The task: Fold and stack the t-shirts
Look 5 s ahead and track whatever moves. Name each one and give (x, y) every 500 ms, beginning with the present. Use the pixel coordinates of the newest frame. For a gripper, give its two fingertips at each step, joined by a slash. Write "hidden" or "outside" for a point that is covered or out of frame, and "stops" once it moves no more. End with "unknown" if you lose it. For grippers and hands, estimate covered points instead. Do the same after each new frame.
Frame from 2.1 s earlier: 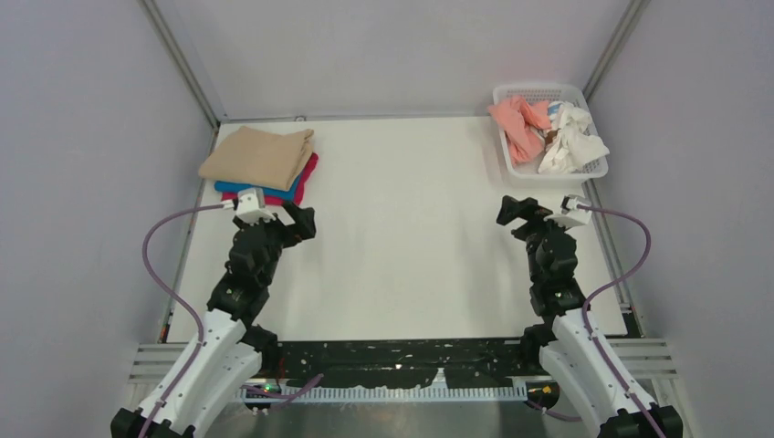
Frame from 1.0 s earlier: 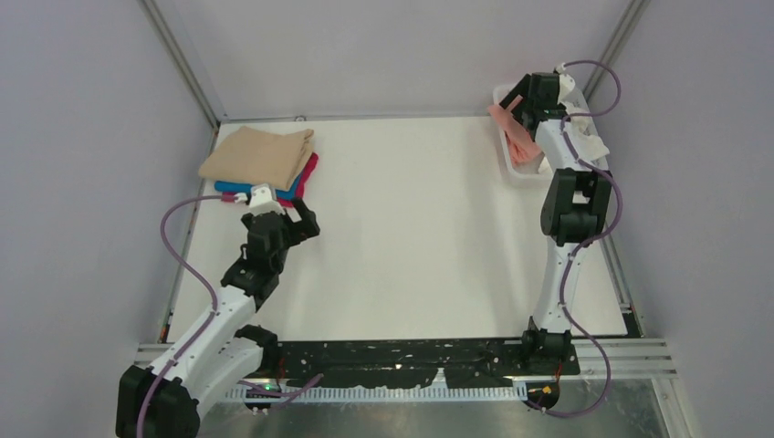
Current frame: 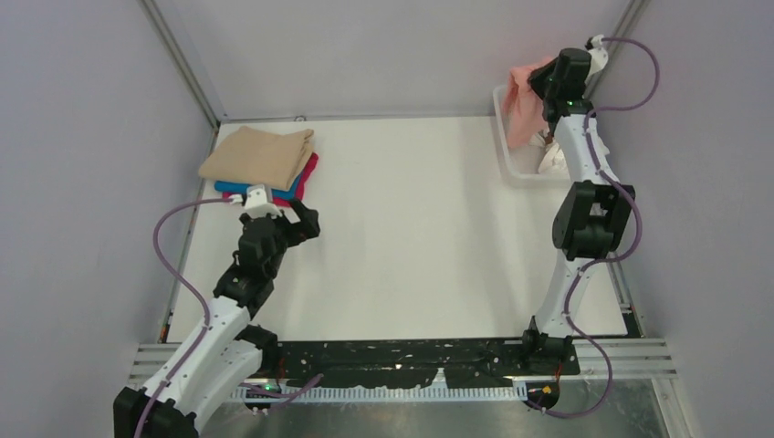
salmon pink t-shirt: (526, 103) (495, 65) (400, 127) (371, 229) stops
robot's left gripper: (282, 220)/(313, 210) (283, 219)/(313, 211) (281, 223)/(310, 215) (284, 235)/(314, 224) (284, 263)/(311, 247) (305, 260)/(317, 253) (314, 253)/(314, 253) stops
robot's right gripper: (534, 70)/(537, 74) (534, 4)/(538, 5) (422, 136)/(444, 112) (458, 163)/(488, 140) (384, 178)/(411, 164) (367, 182)/(394, 175) (368, 191)/(393, 186) (358, 188)/(382, 182) (358, 198)/(380, 191) (364, 188)/(374, 183) (369, 189)/(377, 185)

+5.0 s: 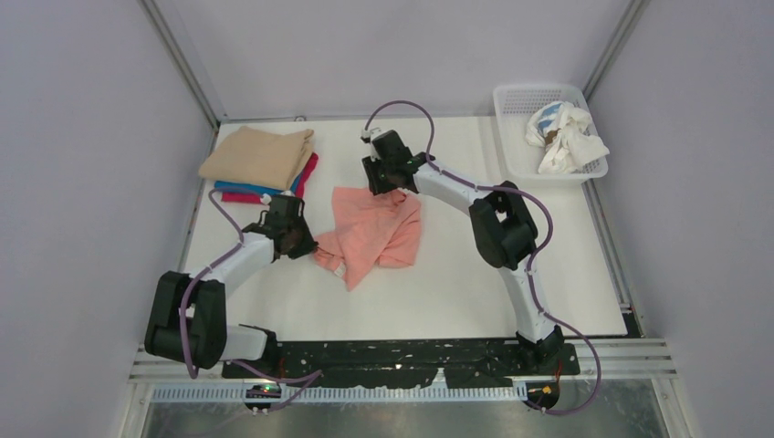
salmon pink t-shirt: (370, 232) (371, 229) (375, 206) (381, 223) (392, 236) (393, 236) (393, 236) (393, 236) (394, 237) (396, 233) (394, 191)
robot's left gripper: (314, 248)/(314, 248) (312, 240)/(312, 240) (299, 217)/(299, 217) (295, 236)/(295, 236) (297, 250)/(297, 250) (300, 250)/(300, 250) (302, 251)/(302, 251) (302, 251)/(302, 251) (301, 251)/(301, 251) (294, 247)/(294, 247) (259, 186)/(259, 186)
robot's right gripper: (369, 188)/(378, 185) (383, 184)/(383, 183) (424, 135)/(425, 135) (452, 231)/(454, 231) (450, 265)/(466, 263) (395, 210)/(426, 196) (363, 209)/(386, 189) (384, 205)/(397, 193) (402, 198)/(408, 194) (424, 186)/(426, 185) (510, 116)/(512, 116)

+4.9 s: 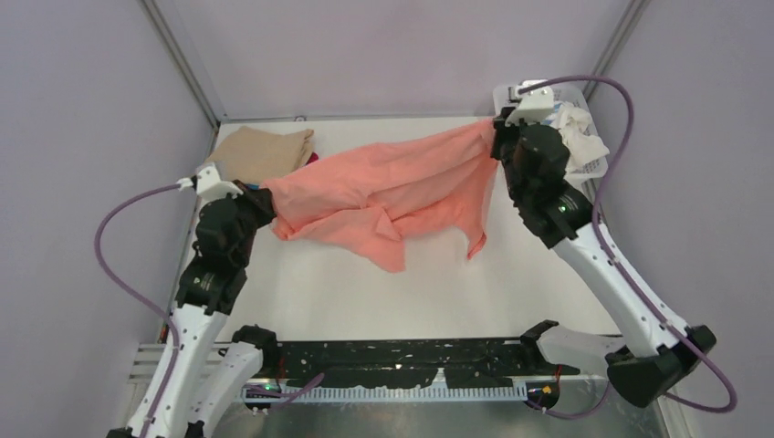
salmon pink t-shirt: (392, 190) (411, 197) (418, 260) (405, 251) (405, 253) (405, 253) (405, 253) (406, 248) (411, 235) stops
robot's left gripper: (265, 190)/(265, 190) (189, 200)/(189, 200) (203, 195)/(203, 195) (287, 174)/(301, 168) (281, 180)/(313, 166) (316, 252)/(345, 241) (310, 276)/(339, 263) (320, 264)/(348, 250) (324, 242)/(353, 230) (284, 279)/(314, 263) (289, 295)/(307, 286)
robot's right gripper: (501, 119)/(504, 119) (603, 126)/(606, 126) (624, 149)/(628, 148) (520, 165)/(537, 167) (509, 152)/(545, 162) (479, 221)/(508, 232) (477, 241)/(505, 252) (474, 241)/(502, 253) (481, 208)/(507, 223) (507, 210)/(534, 228) (505, 228)/(533, 245)

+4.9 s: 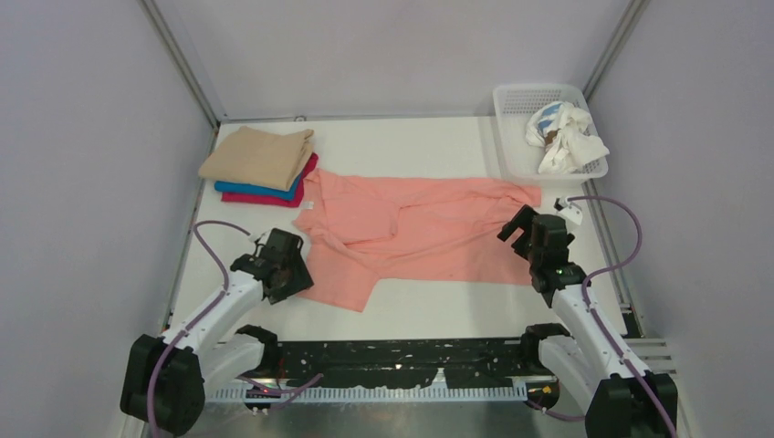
salmon pink t-shirt: (411, 235) (411, 235) (411, 235) (411, 235) (411, 235) (411, 235) (413, 229) (421, 206) (403, 238) (391, 262) (418, 261)
robot's left gripper: (287, 295)/(306, 285) (299, 286)/(310, 280) (311, 281)/(311, 281) (313, 277)/(313, 277) (310, 274)/(310, 274) (309, 274)/(309, 274) (309, 255)/(309, 255) (242, 181)/(242, 181) (140, 179)/(140, 179) (75, 179)/(75, 179) (289, 98)/(289, 98)
robot's right gripper: (506, 227)/(533, 245) (505, 229)/(533, 247) (515, 234)/(542, 254) (525, 259)/(552, 282) (527, 276)/(542, 290) (531, 274)/(532, 274) (539, 243)/(539, 244) (592, 157)/(593, 157) (675, 137)/(677, 138) (729, 155)/(731, 156) (581, 154)/(582, 154)

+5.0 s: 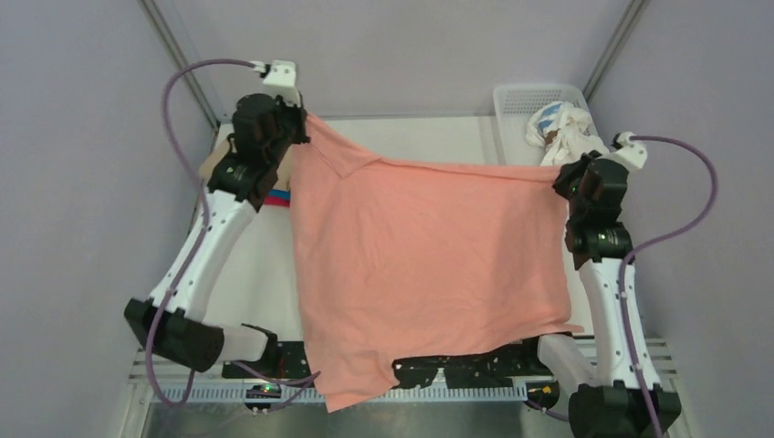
salmon pink t-shirt: (421, 261) (408, 265) (408, 265) (409, 272) (410, 275) (410, 278) (410, 280) (410, 281) (410, 281) (410, 281) (409, 274)
robot's left gripper: (302, 110)/(302, 110) (345, 145)/(345, 145) (336, 153)/(336, 153) (320, 188)/(320, 188) (321, 218)/(321, 218) (322, 239)/(322, 239) (321, 257)/(321, 257) (303, 273)/(337, 269) (331, 232)/(365, 228) (333, 238)/(362, 227) (335, 225)/(362, 213)
robot's right gripper: (568, 166)/(569, 167) (531, 197)/(532, 198) (535, 187)/(536, 187) (538, 186)/(539, 187) (538, 187)/(539, 188) (538, 190)/(539, 190) (541, 200)/(543, 201) (534, 202)/(563, 214) (507, 197)/(537, 209) (492, 213)/(519, 225) (491, 203)/(517, 216)

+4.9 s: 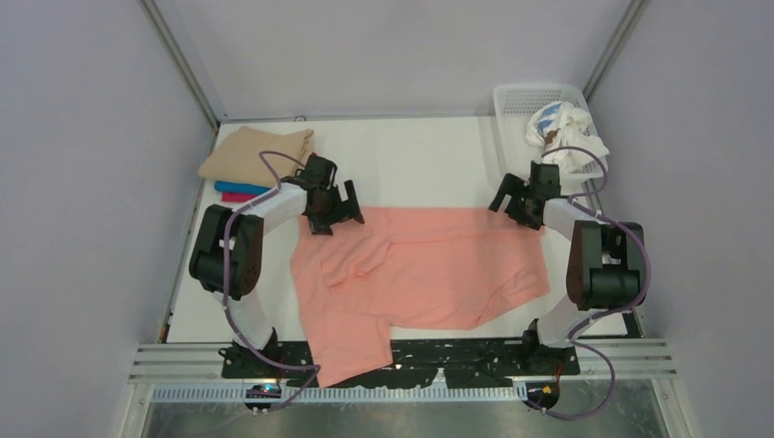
salmon pink t-shirt: (409, 277) (408, 266) (408, 263) (408, 263) (411, 266) (413, 267) (414, 268) (415, 262) (418, 257) stops
robot's left gripper: (334, 232)/(362, 220) (335, 217)/(363, 205) (331, 205)/(359, 193) (334, 238)/(364, 230) (340, 245)/(369, 238) (334, 244)/(364, 236) (336, 238)/(365, 231) (334, 235)/(362, 225) (339, 222)/(367, 213) (324, 240)/(355, 233) (308, 326)/(339, 322)
robot's right gripper: (491, 208)/(517, 220) (490, 193)/(516, 205) (497, 188)/(525, 199) (459, 252)/(490, 257) (468, 300)/(502, 309) (481, 299)/(515, 314) (492, 241)/(522, 258) (497, 218)/(523, 236) (500, 201)/(525, 219) (525, 222)/(552, 243) (521, 240)/(547, 263)

